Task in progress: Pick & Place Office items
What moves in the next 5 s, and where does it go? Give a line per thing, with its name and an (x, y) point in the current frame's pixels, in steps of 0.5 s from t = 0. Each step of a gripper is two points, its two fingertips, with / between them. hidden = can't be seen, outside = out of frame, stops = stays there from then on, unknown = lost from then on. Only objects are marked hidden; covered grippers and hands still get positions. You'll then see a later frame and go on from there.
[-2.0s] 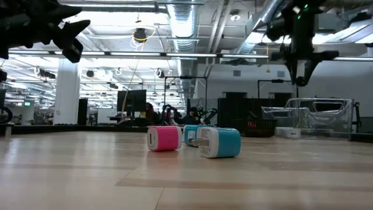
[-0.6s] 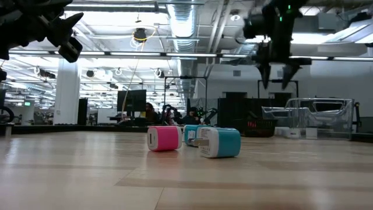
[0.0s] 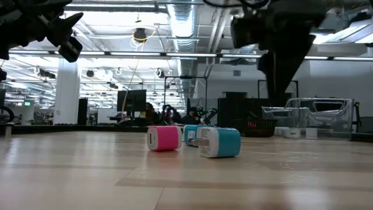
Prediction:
blue and white charger: (218, 142) (218, 142) (218, 142) (221, 134) (239, 97) (268, 82) (296, 102) (303, 120) (318, 132) stops
robot's left gripper: (83, 16)/(74, 4) (84, 15)/(74, 3) (88, 26)/(80, 15) (92, 42)/(85, 30) (94, 50)/(87, 39) stops
robot's right gripper: (277, 94)/(272, 101) (239, 108)/(221, 114) (225, 140)/(206, 141) (214, 158)/(208, 156) (205, 91)/(208, 95) (276, 92)/(283, 91) (291, 107)/(299, 108) (283, 116)/(294, 117) (253, 91)/(265, 97) (231, 94)/(246, 108) (198, 113)/(221, 122)

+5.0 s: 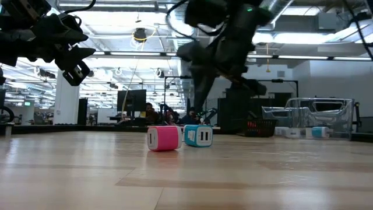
blue and white charger: (198, 135) (198, 135) (199, 135) (199, 134) (199, 134) (199, 134) (199, 134) (199, 134) (202, 134) (207, 124) (235, 111)
robot's right gripper: (198, 113)/(221, 122) (184, 130)/(212, 136) (200, 145)/(220, 147) (181, 128)/(181, 128) (181, 91)/(184, 94) (188, 104)/(189, 106) (204, 131)/(198, 127) (195, 134)/(190, 130) (197, 134)/(196, 133) (202, 124)/(204, 125) (248, 94)/(254, 93)

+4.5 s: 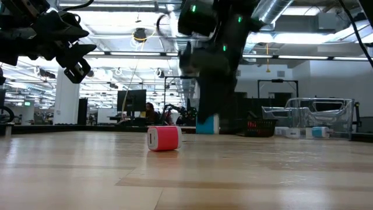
blue and white charger: (207, 124) (235, 111) (263, 99) (288, 93) (296, 111) (303, 128) (305, 131) stops
pink and white charger: (164, 138) (164, 138) (164, 138) (164, 138) (164, 138) (164, 138) (164, 138) (164, 138) (164, 138) (165, 137) (176, 125)
robot's right gripper: (202, 124)/(204, 125) (248, 94)/(254, 93) (273, 97)/(280, 97) (282, 92)/(289, 92) (287, 108)/(300, 106) (246, 75)/(254, 83) (216, 57)/(207, 70) (170, 84)/(158, 94) (164, 135)/(149, 132) (158, 151)/(149, 147) (151, 125)/(151, 130)

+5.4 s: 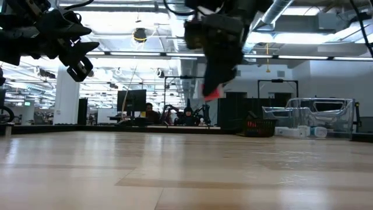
pink and white charger: (212, 92) (248, 79) (272, 92) (297, 104) (295, 118) (293, 131) stops
robot's right gripper: (202, 97)/(203, 101) (239, 84)/(243, 85) (280, 89)/(287, 90) (290, 108)/(298, 108) (273, 110)/(291, 111) (232, 55)/(243, 67) (253, 23)/(253, 44) (282, 54)/(277, 72) (292, 70)/(284, 77) (299, 60)/(287, 72) (315, 44)/(293, 59)

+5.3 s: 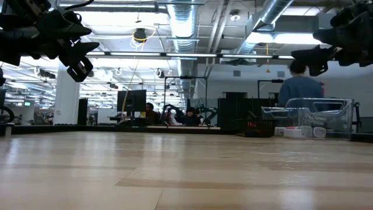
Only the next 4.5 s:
robot's left gripper: (99, 45)/(92, 34) (99, 45)/(92, 34) (82, 17)/(71, 6) (87, 21)/(78, 11) (87, 22)/(78, 14) (90, 33)/(81, 25) (92, 43)/(83, 36) (92, 47)/(84, 40) stops

